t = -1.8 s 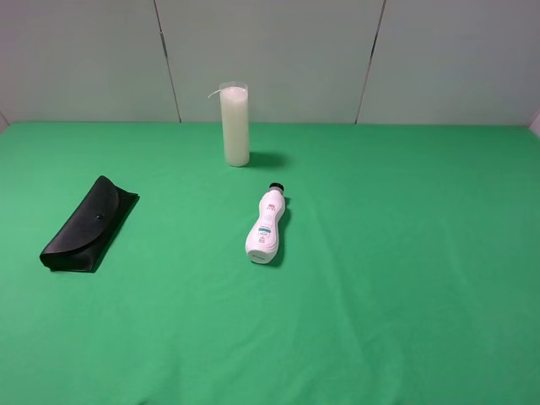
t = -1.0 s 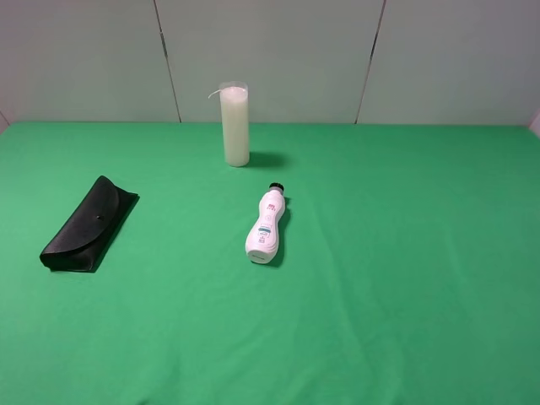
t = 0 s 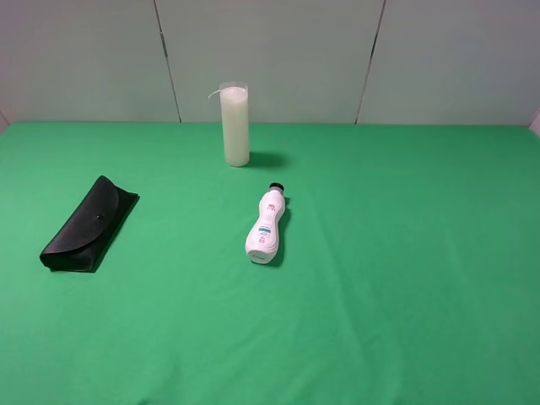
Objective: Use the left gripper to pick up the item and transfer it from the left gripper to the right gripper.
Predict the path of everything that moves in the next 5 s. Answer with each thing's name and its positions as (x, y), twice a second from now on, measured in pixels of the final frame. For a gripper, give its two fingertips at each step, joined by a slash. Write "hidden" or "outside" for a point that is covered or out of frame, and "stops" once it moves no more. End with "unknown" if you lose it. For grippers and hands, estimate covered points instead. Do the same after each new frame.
black leather glasses case: (89, 226) (89, 226) (89, 226) (89, 226) (89, 226) (89, 226) (89, 226) (89, 226) (89, 226) (86, 218) (73, 201)
left gripper: outside outside outside (0, 229)/(28, 228) (1, 244)/(58, 244) (8, 252)/(77, 253) (27, 251)/(85, 253) (45, 249)/(93, 253) (52, 249)/(94, 253) (50, 243)/(92, 246) (34, 230)/(79, 234)

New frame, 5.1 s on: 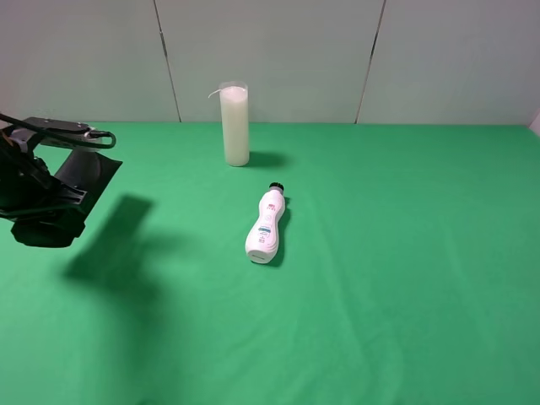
black leather glasses case: (68, 197) (50, 191) (65, 171) (98, 147) (163, 136) (231, 163) (279, 175) (306, 176) (320, 176) (339, 172) (345, 174)
left gripper: (30, 226)/(75, 230) (6, 223)/(55, 226) (17, 202)/(64, 211) (44, 176)/(88, 193) (102, 163)/(137, 191) (173, 179)/(194, 211) (222, 186)/(234, 221) (247, 187)/(254, 225) (260, 188)/(265, 227) (274, 187)/(278, 227) (278, 179)/(283, 232)
right gripper: outside outside outside outside outside (431, 175)/(440, 171) (402, 169)/(412, 166) (361, 161)/(373, 160) (344, 162)/(357, 160) (340, 166)/(353, 162) (346, 168)/(355, 162)

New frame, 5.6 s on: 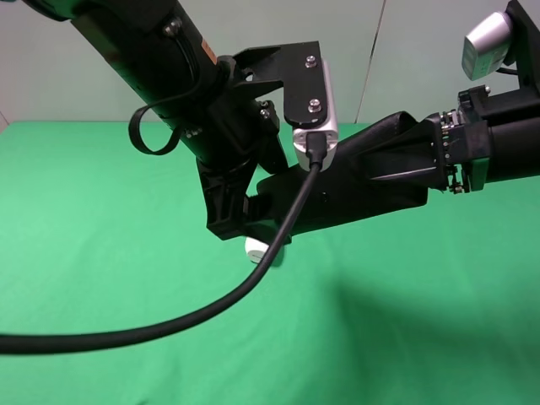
black leather glasses case: (347, 178) (348, 178) (354, 181) (357, 182) (358, 182) (358, 182) (359, 180) (359, 179) (361, 179) (370, 181) (387, 186)
left gripper: (281, 169)/(286, 240) (279, 168)/(284, 251) (270, 161)/(275, 246) (204, 155)/(216, 236) (122, 168)/(144, 248) (40, 199)/(77, 283) outside outside outside outside outside
right gripper: (355, 169)/(359, 163) (355, 169)/(359, 163) (360, 173)/(363, 167) (359, 174)/(362, 168) (359, 174)/(362, 168) (359, 174)/(362, 168) (361, 172)/(364, 166) (362, 171)/(365, 165) (363, 172)/(367, 166) (371, 174)/(375, 168) (384, 177)/(390, 173)

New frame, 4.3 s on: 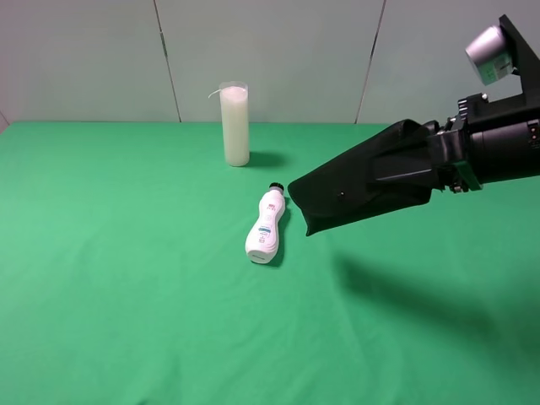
black leather glasses case: (363, 179) (379, 184) (396, 189) (409, 196) (420, 207) (425, 216) (410, 221) (402, 224) (401, 224) (404, 223) (404, 221)
right gripper: (365, 172)/(369, 166) (379, 176)/(383, 171) (392, 179)/(398, 175) (403, 185)/(411, 183) (412, 193)/(424, 193) (416, 201)/(432, 202) (400, 207)/(421, 208) (386, 205)/(417, 204) (383, 205)/(417, 203) (382, 205)/(426, 203) (381, 202)/(436, 201)

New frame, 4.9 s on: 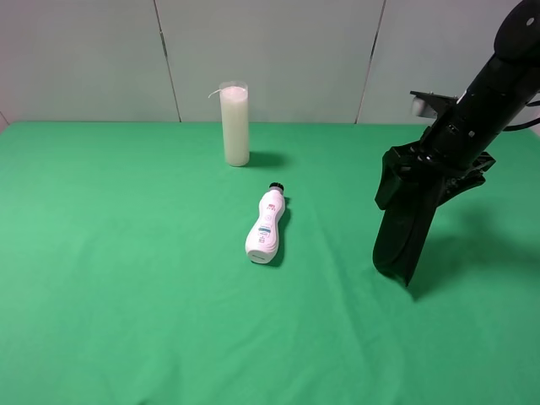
black leather glasses case: (408, 222) (383, 214) (359, 206) (354, 204) stops
right gripper: (381, 205)/(435, 203) (386, 188)/(441, 187) (392, 172)/(447, 170) (401, 156)/(459, 153) (422, 139)/(484, 137) outside outside outside outside outside outside

